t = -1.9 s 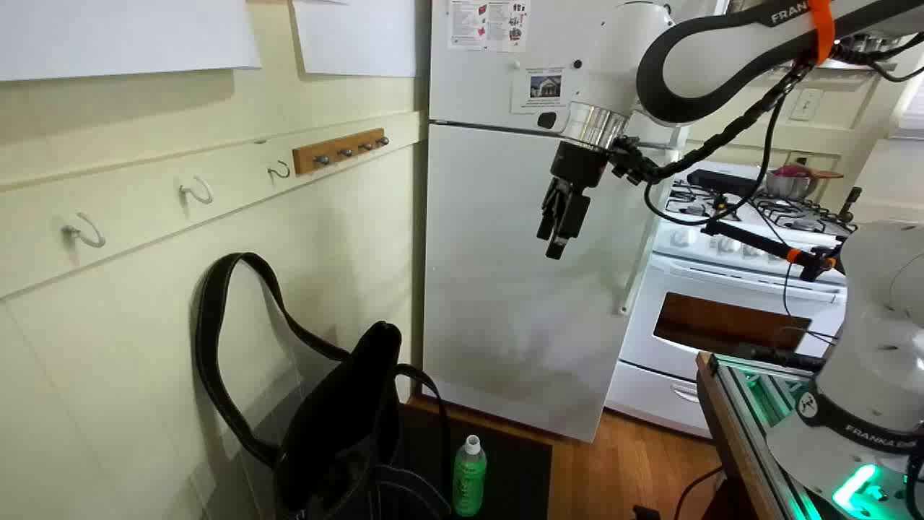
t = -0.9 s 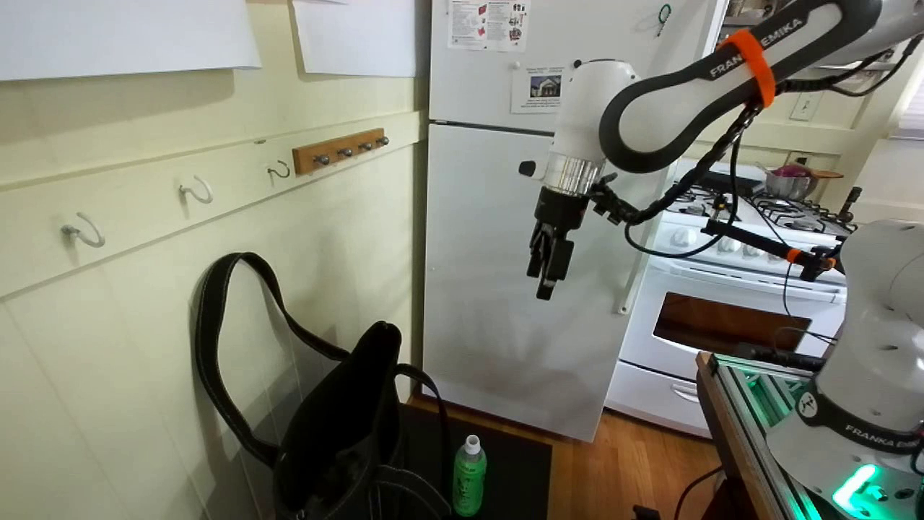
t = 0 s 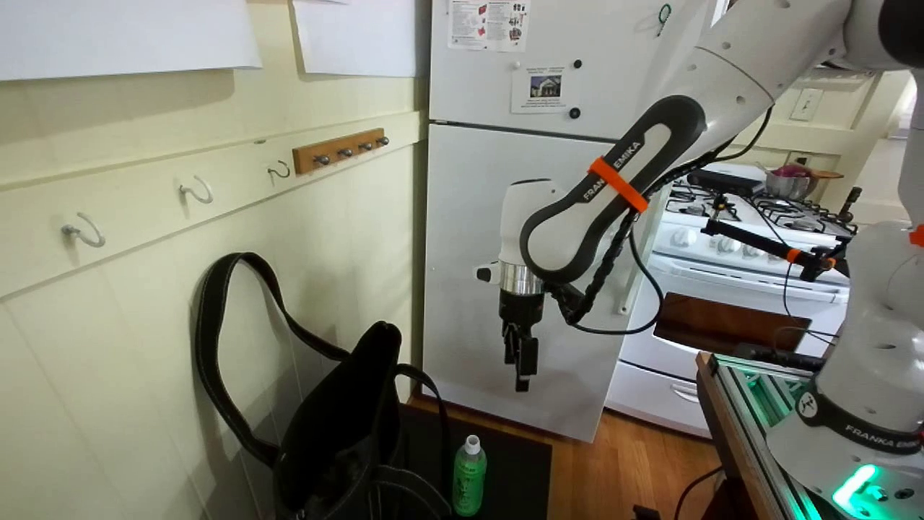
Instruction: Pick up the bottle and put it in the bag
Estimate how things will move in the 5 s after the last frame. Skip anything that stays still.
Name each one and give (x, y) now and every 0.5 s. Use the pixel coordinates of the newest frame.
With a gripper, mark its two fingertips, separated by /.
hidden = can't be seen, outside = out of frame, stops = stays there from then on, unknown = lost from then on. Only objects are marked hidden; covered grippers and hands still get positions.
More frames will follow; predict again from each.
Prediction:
green bottle with white cap: (469, 478) (469, 478) (469, 478) (469, 478) (469, 478) (469, 478) (469, 478) (469, 481) (462, 472) (443, 443) (423, 413)
gripper: (510, 363)/(522, 389) (509, 371)/(519, 396) (508, 410)/(511, 441) (486, 422)/(488, 458) (472, 433)/(474, 462) (470, 431)/(471, 461) (471, 432)/(471, 462) (470, 441)/(470, 454) (466, 435)/(466, 448) (452, 401)/(453, 415) (438, 367)/(440, 382)

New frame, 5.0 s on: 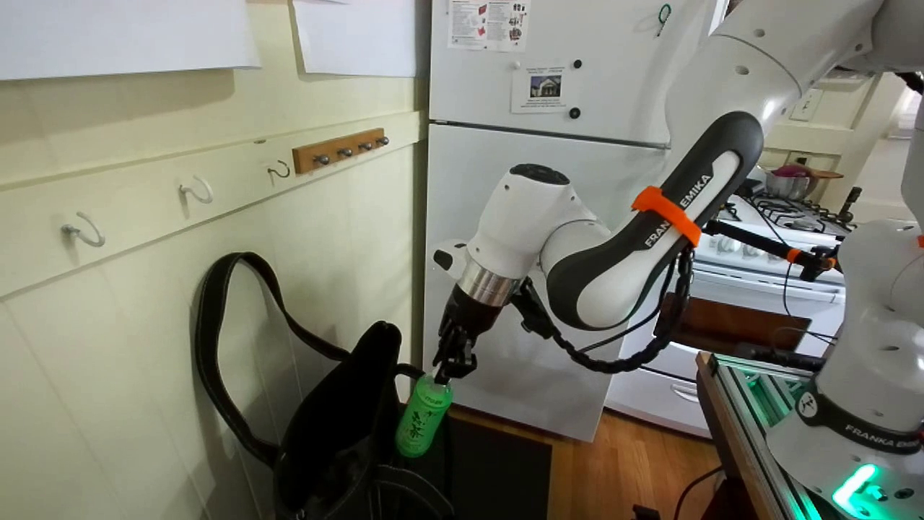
green bottle with white cap: (423, 413) (400, 391) (366, 390) (342, 400) (330, 426) (316, 454) (311, 474) hidden hidden hidden hidden
gripper: (438, 367)/(440, 382) (420, 341)/(425, 357) (390, 326)/(396, 341) (360, 345)/(367, 359) (338, 374)/(345, 387) (315, 411)/(323, 424) (308, 435)/(316, 447) (302, 441)/(317, 463) (293, 433)/(319, 468) (300, 438)/(324, 473) (314, 439)/(337, 473)

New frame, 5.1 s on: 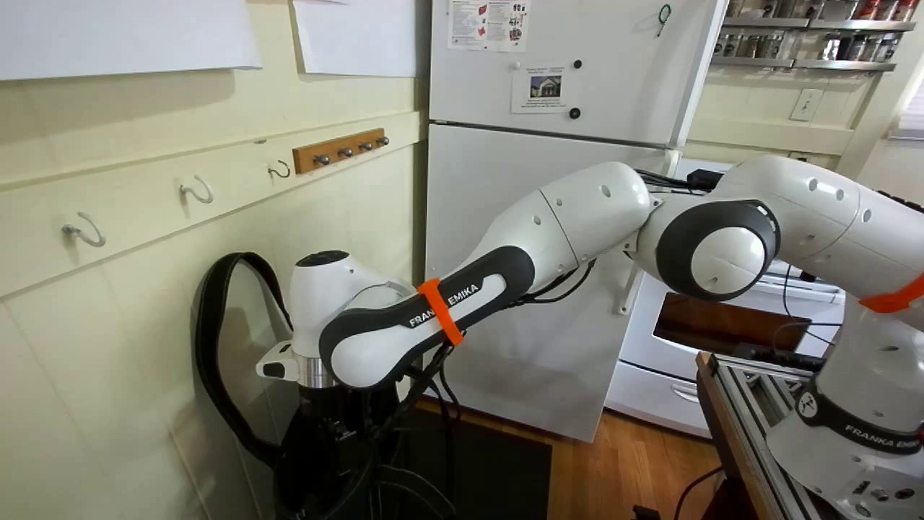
gripper: (319, 443)/(342, 477) (323, 457)/(346, 490) (324, 474)/(337, 493) (323, 478)/(323, 479) (305, 473)/(305, 474) (312, 470)/(324, 488) (327, 467)/(354, 500) (339, 471)/(364, 499) (348, 477)/(357, 487) (325, 471)/(334, 483) (300, 469)/(322, 503)

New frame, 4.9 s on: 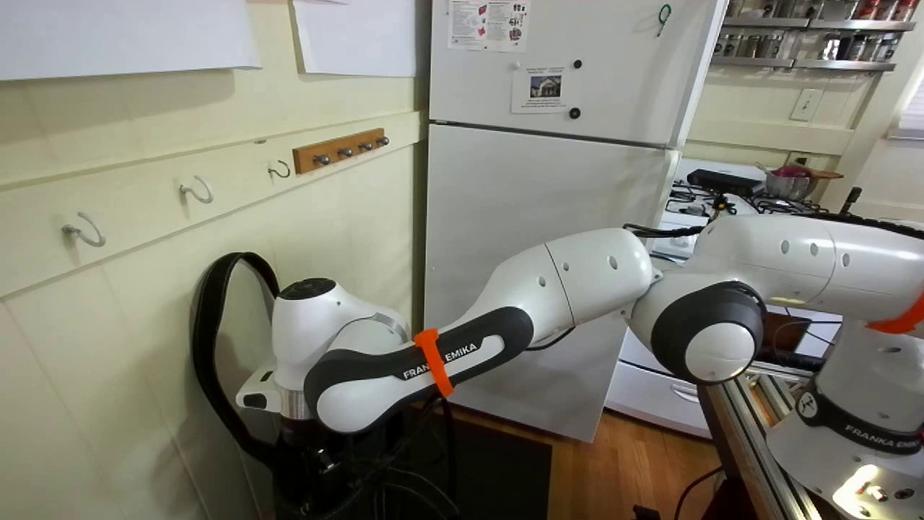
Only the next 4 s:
gripper: (302, 469)/(323, 500) (304, 479)/(329, 517) (317, 485)/outside (328, 494)/(346, 518) (321, 491)/(323, 494) (305, 478)/(306, 481) (298, 461)/(303, 489) (322, 431)/(325, 472) (353, 410)/(357, 447)

